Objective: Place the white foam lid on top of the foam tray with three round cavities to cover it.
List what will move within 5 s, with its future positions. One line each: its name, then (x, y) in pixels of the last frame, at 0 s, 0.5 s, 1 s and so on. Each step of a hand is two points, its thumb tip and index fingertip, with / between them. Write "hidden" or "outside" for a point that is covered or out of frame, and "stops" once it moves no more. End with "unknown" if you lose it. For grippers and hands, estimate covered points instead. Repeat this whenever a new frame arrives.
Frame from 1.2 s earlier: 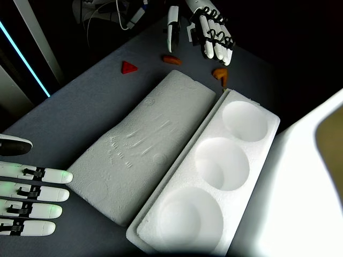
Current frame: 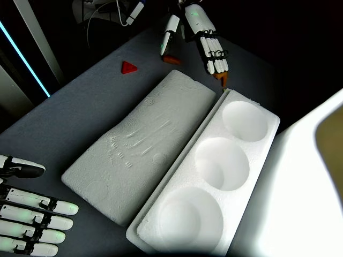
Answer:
white foam lid: (138, 149) (138, 149) (138, 149) (138, 149) (138, 150) (133, 146) (125, 137) (133, 138) (161, 148) (186, 159) (201, 171)
left robot hand: (44, 170)/(78, 209) (51, 172)/(84, 213) (57, 174)/(91, 216) (63, 176)/(97, 218) (67, 175)/(101, 219) (64, 169)/(97, 214) (45, 157)/(80, 208) (41, 158)/(81, 218) (66, 173)/(111, 240) (90, 188)/(138, 256) (109, 205)/(153, 256)
right robot hand: (162, 55)/(212, 73) (162, 60)/(210, 78) (163, 65)/(207, 83) (163, 70)/(205, 87) (161, 73)/(203, 88) (159, 69)/(200, 83) (156, 56)/(200, 67) (164, 49)/(214, 55) (185, 55)/(238, 55) (204, 64)/(261, 58) (214, 77)/(271, 70)

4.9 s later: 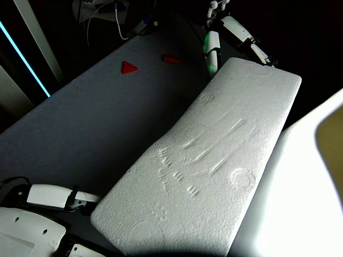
white foam lid: (199, 170) (210, 175) (213, 176) (214, 177) stops
left robot hand: (106, 203)/(150, 256) (120, 211)/(163, 256) (127, 210)/(169, 256) (131, 210)/(172, 256) (132, 211)/(173, 256) (117, 218)/(155, 256) (93, 227)/(126, 256) (66, 195)/(103, 244) (52, 156)/(91, 189) (49, 132)/(92, 150) (53, 121)/(98, 142)
right robot hand: (213, 77)/(270, 70) (221, 79)/(278, 70) (222, 82)/(276, 76) (221, 86)/(273, 78) (218, 87)/(271, 78) (213, 85)/(264, 75) (209, 82)/(256, 71) (194, 63)/(245, 67) (171, 52)/(221, 61) (147, 47)/(194, 66) (137, 54)/(178, 77)

